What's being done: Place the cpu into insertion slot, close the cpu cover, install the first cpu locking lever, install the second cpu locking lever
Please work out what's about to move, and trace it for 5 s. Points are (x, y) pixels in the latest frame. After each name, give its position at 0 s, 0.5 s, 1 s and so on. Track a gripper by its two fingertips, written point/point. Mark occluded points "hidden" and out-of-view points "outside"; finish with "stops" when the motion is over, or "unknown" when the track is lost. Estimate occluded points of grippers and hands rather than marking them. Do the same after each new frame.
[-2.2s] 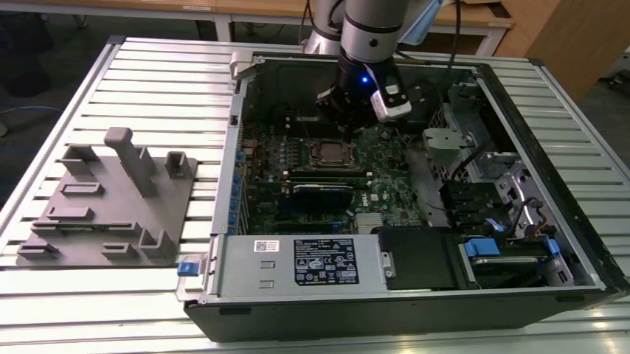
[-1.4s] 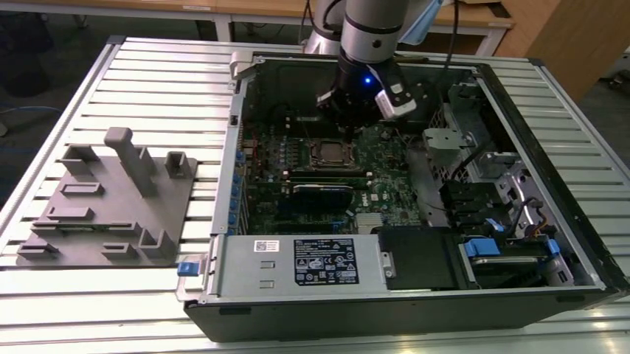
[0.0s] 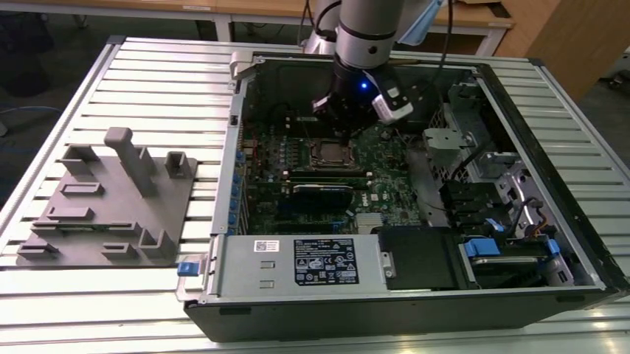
gripper: (343, 147)/(343, 147) (341, 148)/(341, 148) (337, 149)/(337, 149) (332, 150)/(332, 150) (327, 151)/(327, 151) (323, 152)/(323, 152) (319, 154)/(319, 154) stops

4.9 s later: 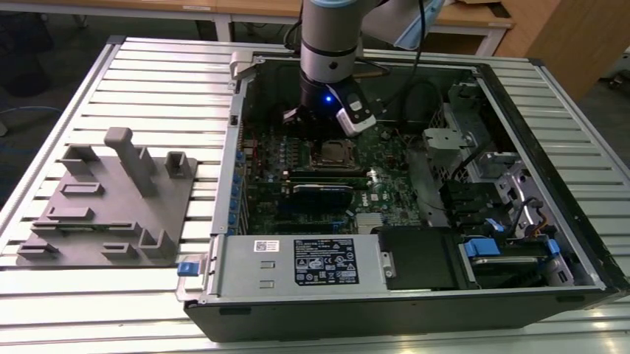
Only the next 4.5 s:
gripper: (317, 157)/(317, 157) (317, 157)/(317, 157) (317, 156)/(317, 156) (317, 153)/(317, 153) (317, 152)/(317, 152) (320, 152)/(320, 152) (327, 152)/(327, 152) (334, 152)/(334, 152) stops

